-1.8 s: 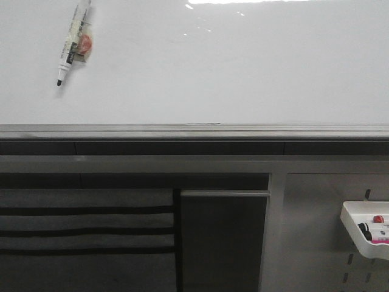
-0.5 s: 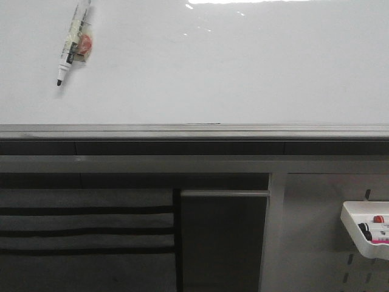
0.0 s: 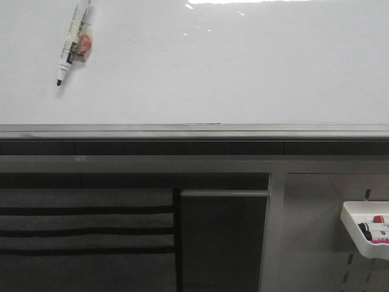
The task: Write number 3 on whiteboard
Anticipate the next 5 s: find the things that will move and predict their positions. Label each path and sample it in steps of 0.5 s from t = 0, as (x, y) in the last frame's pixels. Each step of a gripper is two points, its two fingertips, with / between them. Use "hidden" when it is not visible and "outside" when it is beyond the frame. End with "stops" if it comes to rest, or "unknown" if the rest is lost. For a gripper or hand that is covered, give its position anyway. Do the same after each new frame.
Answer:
left black gripper: outside outside outside outside outside outside outside (49, 49)/(27, 0) (76, 62)/(67, 27) (75, 63)/(76, 35) (63, 66)/(68, 34)

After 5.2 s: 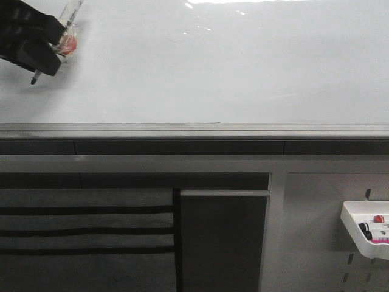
white marker with taped red magnet: (61, 36) (89, 1) (154, 2) (136, 6) (136, 6) (136, 6) (136, 7) (165, 9) (284, 13) (301, 13) (262, 20)
left black gripper: (57, 68)/(62, 32) (90, 24)/(88, 0) (137, 50)/(135, 15) (114, 54)/(115, 21) (114, 54)/(115, 21) (113, 54)/(115, 22) (113, 54)/(115, 22) (118, 49)/(112, 15) outside outside outside
right black gripper: outside outside outside outside outside outside outside outside (363, 0)/(379, 10) (326, 0)/(342, 7) (277, 7)/(292, 13)

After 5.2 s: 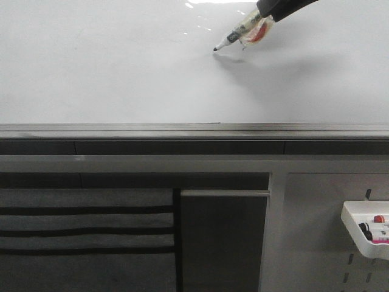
white marker with taped red magnet: (249, 25) (248, 26) (248, 51) (248, 75) (229, 42) (211, 9) (217, 6) (217, 4) (210, 6) (133, 18) (59, 36)
left black gripper: outside outside outside outside outside (160, 94)/(131, 33) (196, 65)/(184, 27) (203, 54)/(196, 22) (195, 54)/(189, 23) (123, 61)/(121, 28) (55, 73)/(58, 38)
right black gripper: (260, 11)/(275, 19) (259, 12)/(274, 20) (259, 37)/(274, 45) (258, 62)/(274, 69) outside outside outside outside outside outside outside

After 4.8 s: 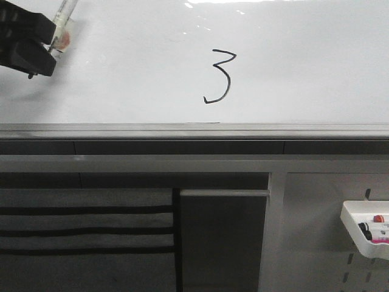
white marker with taped red magnet: (57, 29) (59, 47) (56, 57) stops
left black gripper: (52, 68)/(53, 32) (58, 78)/(64, 42) (60, 76)/(65, 35) outside outside outside outside outside outside outside outside

